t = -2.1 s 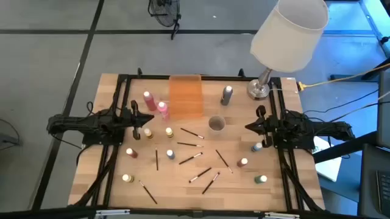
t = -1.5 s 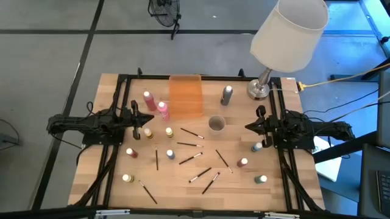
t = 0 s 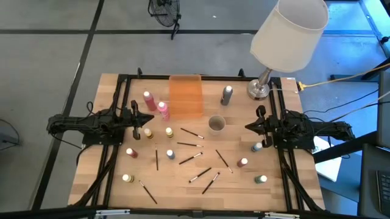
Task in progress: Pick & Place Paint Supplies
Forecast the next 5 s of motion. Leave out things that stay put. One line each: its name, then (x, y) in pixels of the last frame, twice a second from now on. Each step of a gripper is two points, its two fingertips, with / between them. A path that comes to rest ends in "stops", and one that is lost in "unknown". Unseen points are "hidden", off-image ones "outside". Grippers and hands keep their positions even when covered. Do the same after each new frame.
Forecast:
robot's left gripper: (155, 117)/(155, 117) (155, 117)/(155, 117) (155, 117)/(155, 117) (153, 113)/(153, 113) (131, 88)/(131, 88) (121, 66)/(121, 66) (121, 66)/(121, 67) (128, 69)/(131, 75) (133, 69)/(137, 74) (127, 64)/(131, 69) (138, 76)/(141, 80)
robot's right gripper: (245, 127)/(245, 126) (247, 125)/(247, 125) (254, 122)/(254, 121) (260, 119)/(260, 118) (255, 113)/(254, 113) (259, 111)/(259, 110) (253, 113)/(253, 113) (251, 116)/(251, 116) (254, 118)/(254, 117) (258, 116)/(255, 113) (259, 117)/(254, 111)

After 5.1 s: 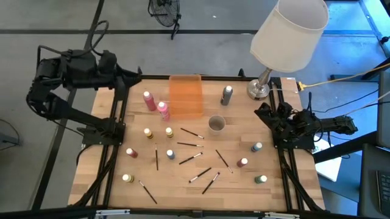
robot's left gripper: (140, 74)/(142, 79) (133, 57)/(138, 60) (145, 64)/(150, 66) (139, 75)/(144, 77) (141, 76)/(146, 79) (139, 75)/(147, 79) (139, 84)/(147, 88) (140, 89)/(148, 92) stops
robot's right gripper: (260, 117)/(255, 111) (264, 115)/(258, 110) (264, 120)/(257, 115) (262, 122)/(255, 117) (262, 122)/(255, 117) (262, 122)/(255, 117) (259, 122)/(253, 117) stops

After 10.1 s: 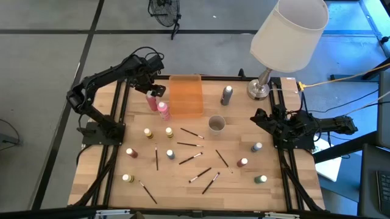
large red paint bottle: (152, 101) (152, 101) (152, 101) (152, 101) (151, 101) (151, 101) (152, 92) (156, 78) (166, 71) (172, 71) (173, 74)
robot's left gripper: (147, 94)/(155, 97) (147, 94)/(154, 97) (147, 95)/(152, 97) (147, 96)/(152, 98) (148, 96)/(152, 98) (147, 95)/(151, 97) (147, 86)/(151, 88) (147, 72)/(151, 74) (162, 60)/(166, 62) (167, 64)/(170, 66) (169, 67)/(172, 69)

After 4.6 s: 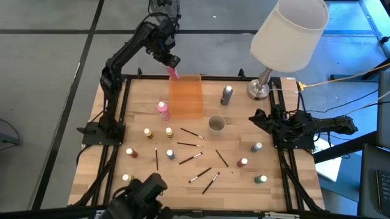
large red paint bottle: (172, 71) (174, 75) (173, 77) stops
robot's left gripper: (167, 64)/(170, 66) (169, 67)/(172, 69) (169, 69)/(172, 71) (170, 70)/(173, 73) (170, 71)/(173, 73) (169, 70)/(173, 74) (170, 71)/(174, 75) (168, 66)/(172, 70) (161, 57)/(167, 62) (154, 58)/(161, 64) (157, 73)/(162, 79)

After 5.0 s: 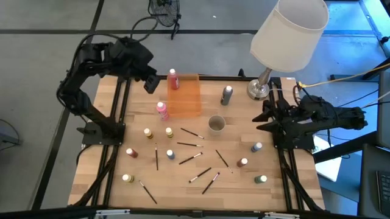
robot's left gripper: (157, 73)/(162, 79) (160, 92)/(165, 99) (162, 128)/(166, 137) (169, 156)/(172, 167) (165, 167)/(168, 178) (162, 170)/(164, 181) (162, 169)/(165, 181) (162, 169)/(165, 181) (163, 173)/(166, 185) stops
robot's right gripper: (256, 129)/(251, 122) (249, 140)/(244, 130) (235, 155)/(230, 145) (226, 169)/(222, 160) (225, 176)/(220, 169) (222, 176)/(217, 170) stops

